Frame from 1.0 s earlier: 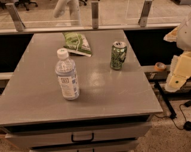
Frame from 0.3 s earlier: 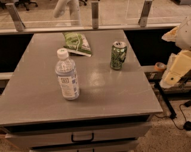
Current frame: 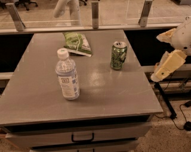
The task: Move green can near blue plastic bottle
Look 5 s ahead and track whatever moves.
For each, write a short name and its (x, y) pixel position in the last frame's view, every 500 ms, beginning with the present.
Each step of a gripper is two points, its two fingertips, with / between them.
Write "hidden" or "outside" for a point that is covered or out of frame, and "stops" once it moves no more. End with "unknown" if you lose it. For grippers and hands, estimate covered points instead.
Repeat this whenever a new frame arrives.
green soda can: (118, 56) (118, 56) (118, 56) (118, 56) (118, 56) (118, 52) (121, 52) (121, 55) (118, 58) (106, 69) (98, 77)
robot gripper with yellow fingers: (153, 79)/(157, 37) (139, 74)/(146, 39) (128, 69)/(135, 41) (119, 65)/(125, 43) (111, 61)/(115, 45) (111, 57)/(113, 42) (115, 59)/(114, 43) (115, 61)/(113, 46) (112, 65)/(110, 49) (100, 75)/(100, 59) (91, 83)/(93, 66)

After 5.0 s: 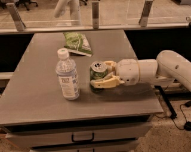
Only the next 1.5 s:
green soda can: (98, 77) (97, 78) (96, 80) (96, 80)
robot gripper with yellow fingers: (91, 83)/(93, 66) (90, 84)/(92, 68) (90, 90)/(91, 68) (94, 103)/(95, 65)

